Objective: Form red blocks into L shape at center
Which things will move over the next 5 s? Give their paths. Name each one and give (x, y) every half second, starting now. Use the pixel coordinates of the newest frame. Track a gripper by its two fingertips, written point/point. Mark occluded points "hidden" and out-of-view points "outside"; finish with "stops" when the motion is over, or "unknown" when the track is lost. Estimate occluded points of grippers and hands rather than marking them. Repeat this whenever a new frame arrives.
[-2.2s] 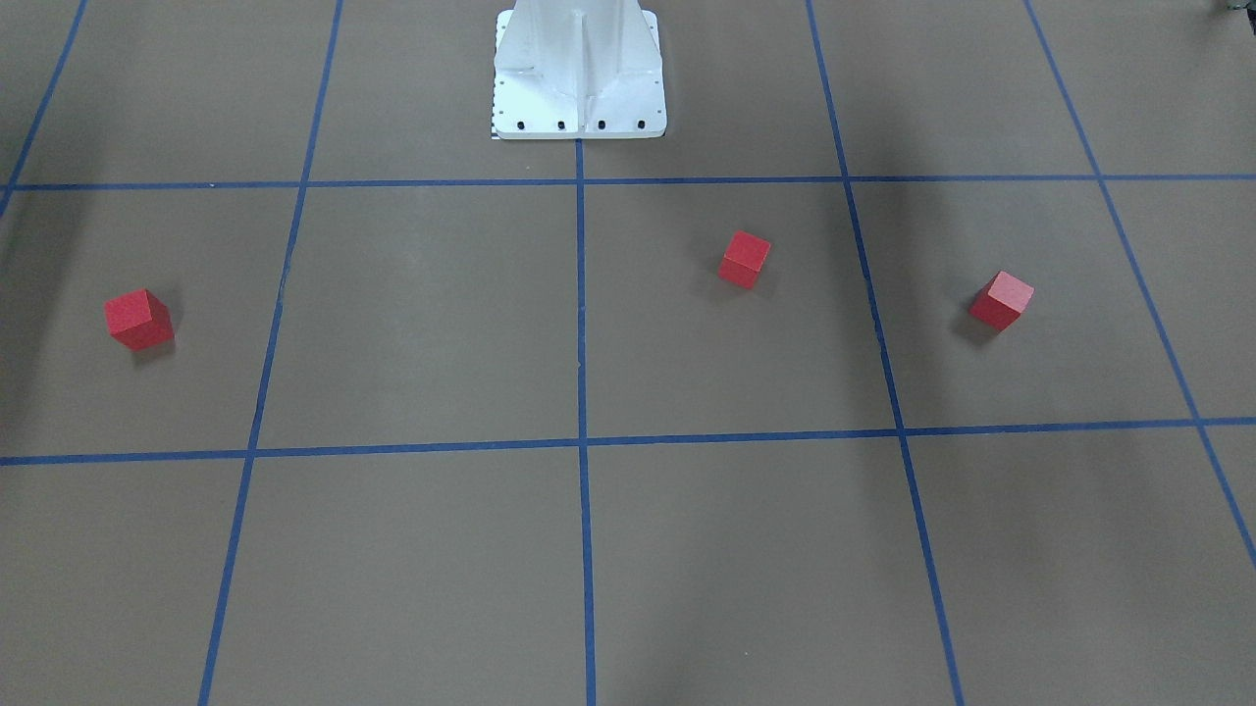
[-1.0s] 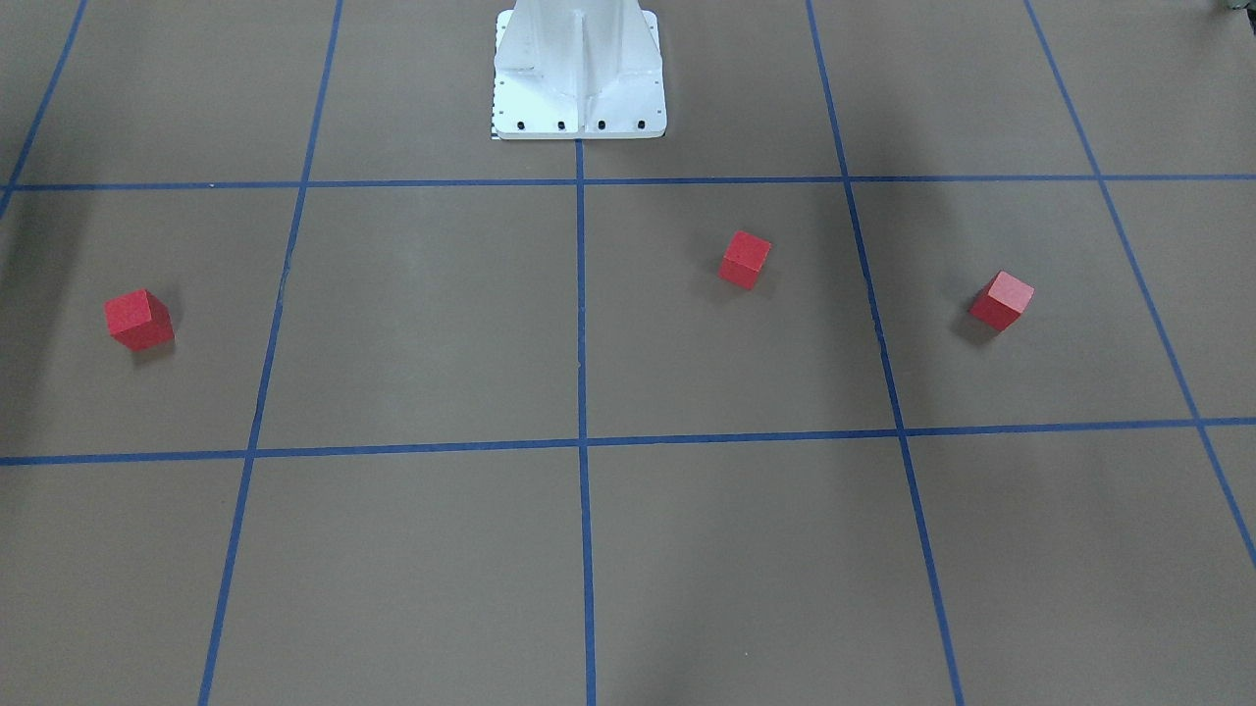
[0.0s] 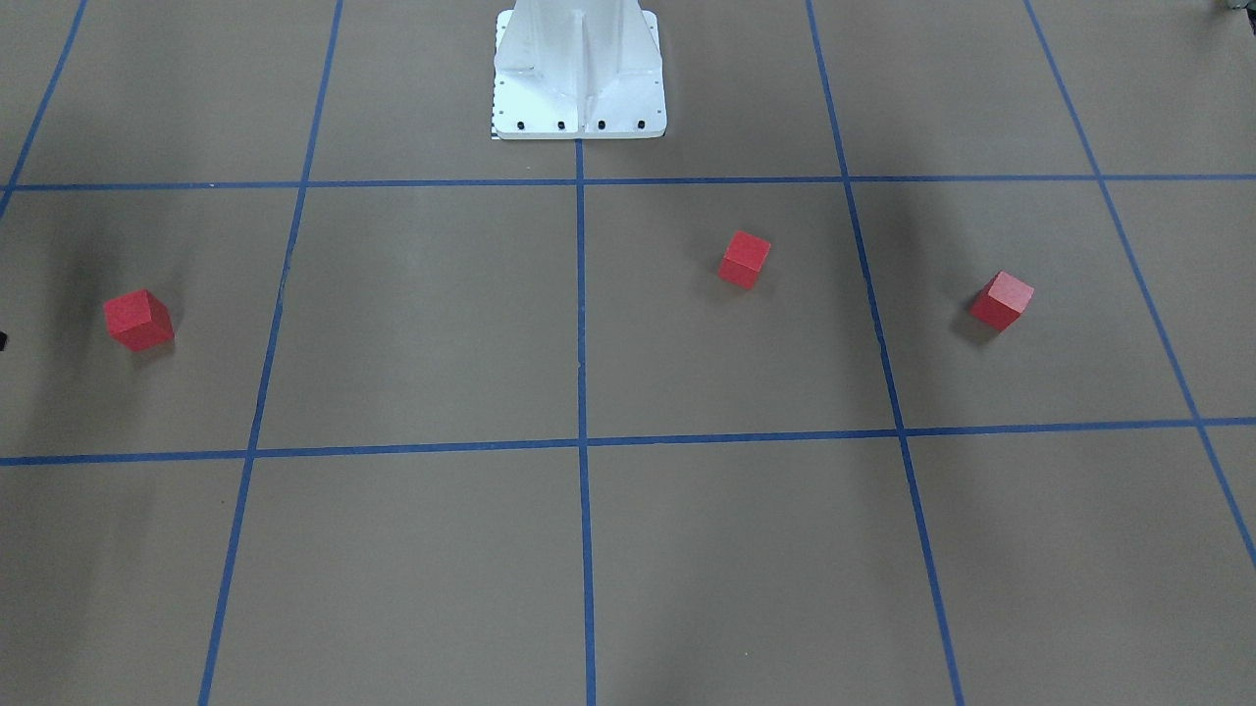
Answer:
red cube: (139, 320) (139, 320) (139, 320) (164, 324) (211, 333) (267, 340) (478, 315) (544, 303) (584, 297) stops
robot's right gripper: (2, 352)/outside (111, 340)/(35, 369) (148, 325)/(74, 346) (162, 323)/(93, 341) (175, 326)/(133, 337) (297, 345)/(251, 353) (507, 323)/(462, 322) (594, 309)/(554, 308) (606, 307)/(567, 305) (604, 309)/(562, 308) (619, 308)/(550, 308)

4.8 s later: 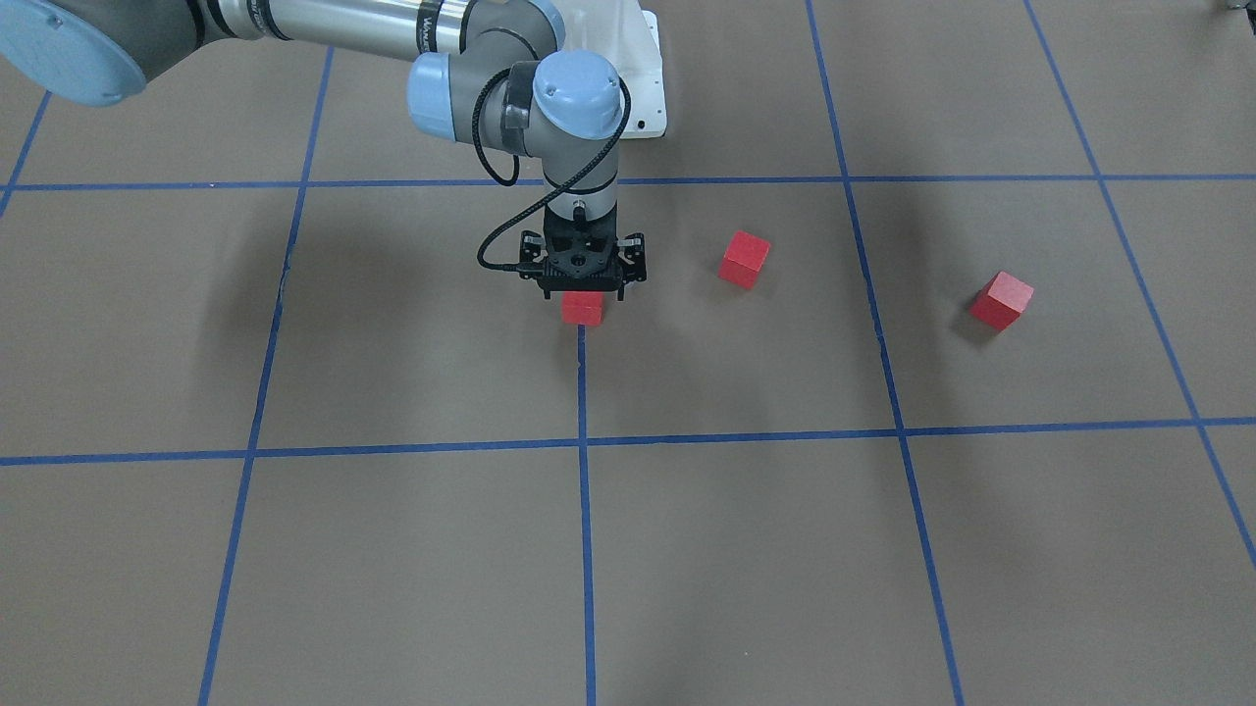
red cube: (1001, 300) (1001, 300) (1001, 300) (1001, 300) (1001, 300) (1001, 300) (1001, 300) (1001, 300) (969, 319) (933, 340) (849, 350)
robot's left gripper: outside outside (1246, 345)/(1164, 317) (1130, 324)/(1062, 294) (1072, 318)/(1009, 288) (1032, 313)/(974, 282) (1031, 320)/(973, 288) (1034, 321)/(977, 293) (1019, 322)/(979, 303) (980, 347)/(941, 331) (868, 364)/(823, 352)
robot's right gripper: (616, 306)/(553, 305) (586, 347)/(509, 345) (327, 417)/(232, 427) (64, 423)/outside (7, 416)/outside (3, 417)/outside (3, 417)/outside (4, 417)/outside (3, 417)/outside outside outside

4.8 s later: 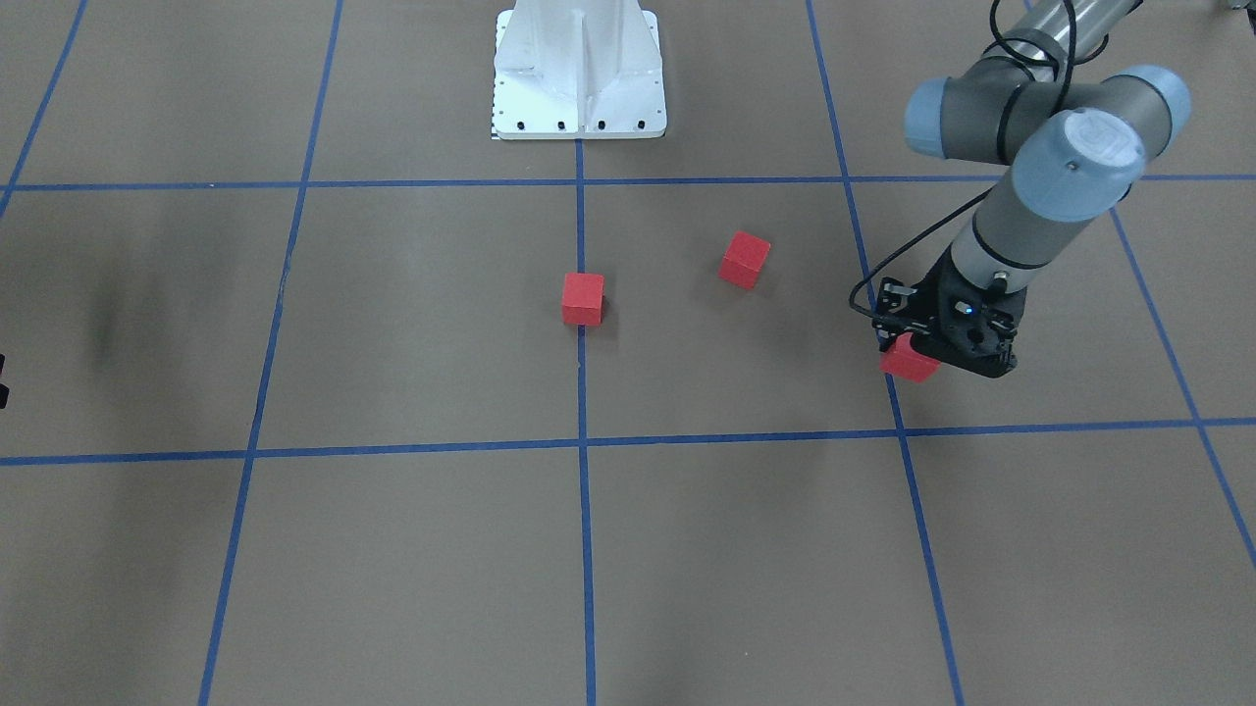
red cube: (911, 353) (754, 345) (634, 336) (590, 329) stops
robot's left gripper: (923, 365)/(880, 351) (766, 352)/(721, 343) (646, 341)/(603, 335) (607, 344)/(565, 340) (590, 345)/(550, 340) (591, 340)/(551, 336) stops

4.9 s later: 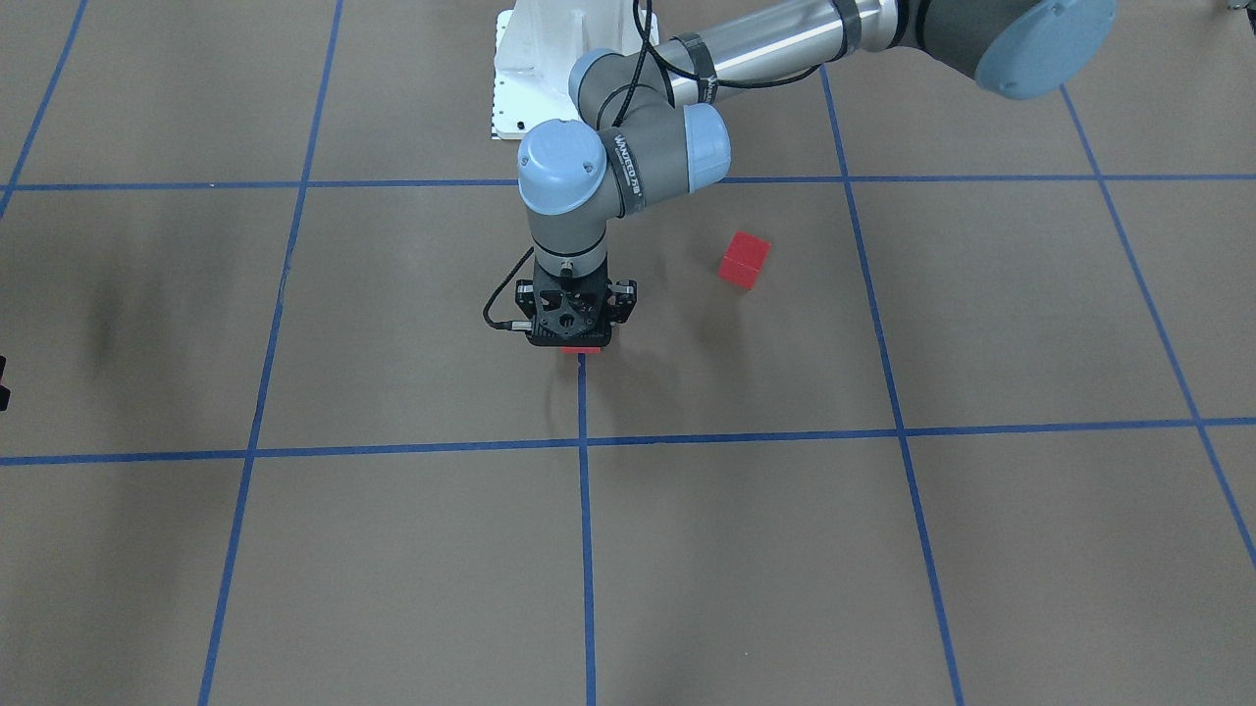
robot's left gripper: (599, 338)/(559, 337) (604, 337)/(566, 337) (604, 337)/(566, 336) (603, 336)/(564, 335) (602, 336)/(564, 335) (604, 335)/(561, 334) (608, 333)/(554, 331) (612, 322)/(541, 318) (734, 299)/(665, 283) (789, 258)/(724, 231) (775, 251)/(710, 222)

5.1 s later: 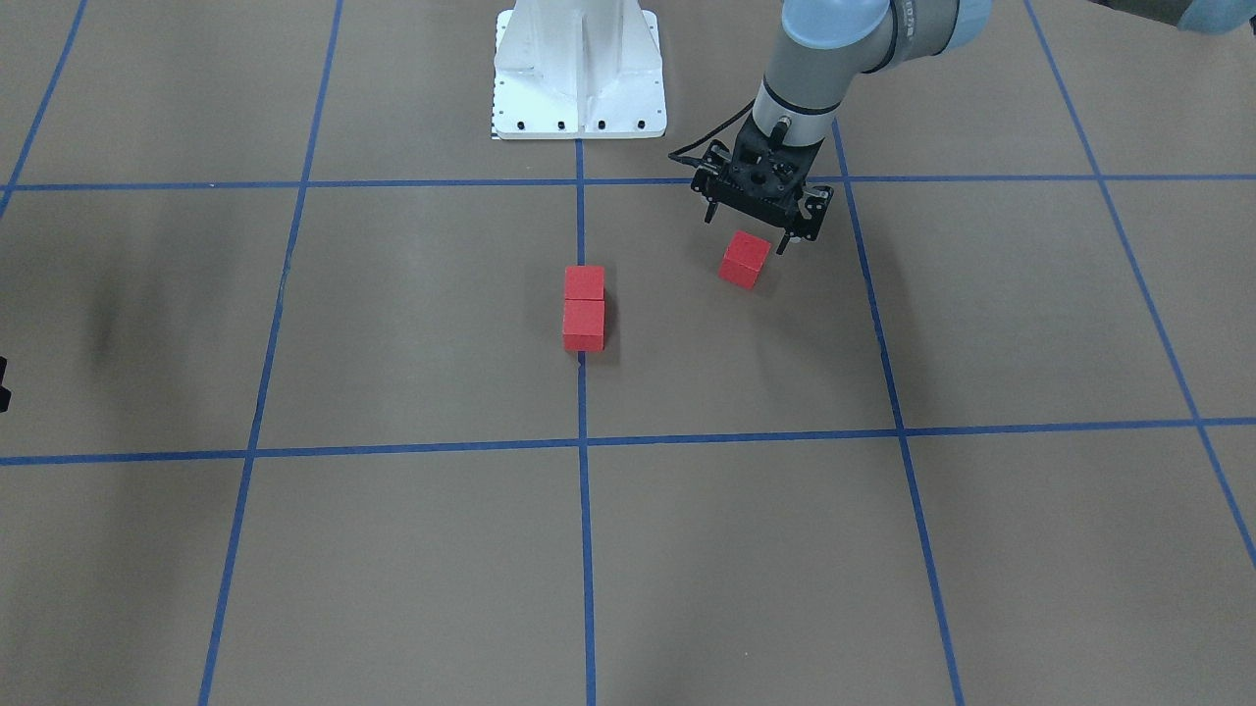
robot's left gripper: (773, 250)/(709, 219) (760, 235)/(701, 200) (774, 263)/(713, 232) (775, 277)/(716, 246) (772, 273)/(713, 245) (765, 267)/(706, 241) (773, 268)/(715, 243) (774, 271)/(722, 249) (762, 261)/(722, 243) (749, 244)/(716, 226) (784, 280)/(753, 255)

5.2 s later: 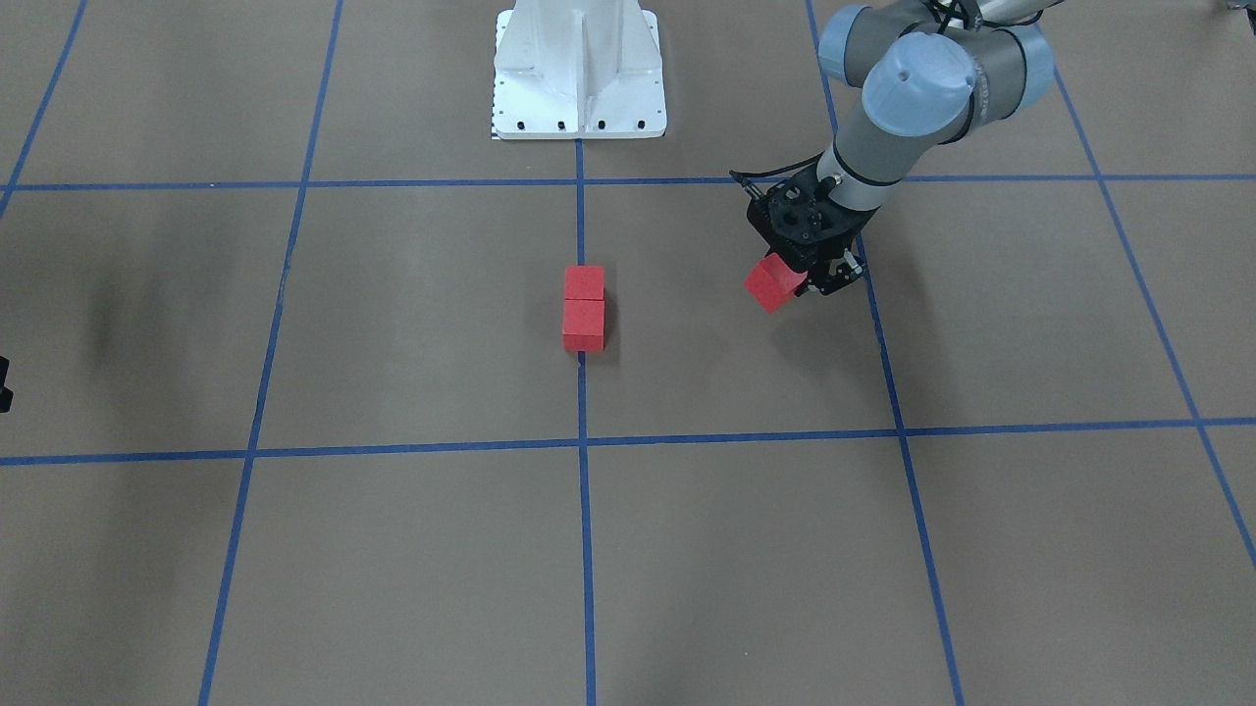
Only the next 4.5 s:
red cube: (775, 282) (773, 291) (772, 300) (735, 312) (691, 319) (647, 323) (635, 321) stops
robot's left gripper: (799, 295)/(773, 265) (807, 308)/(785, 274) (792, 326)/(780, 291) (734, 339)/(725, 303) (673, 340)/(669, 304) (653, 347)/(650, 312) (648, 342)/(645, 307) stops

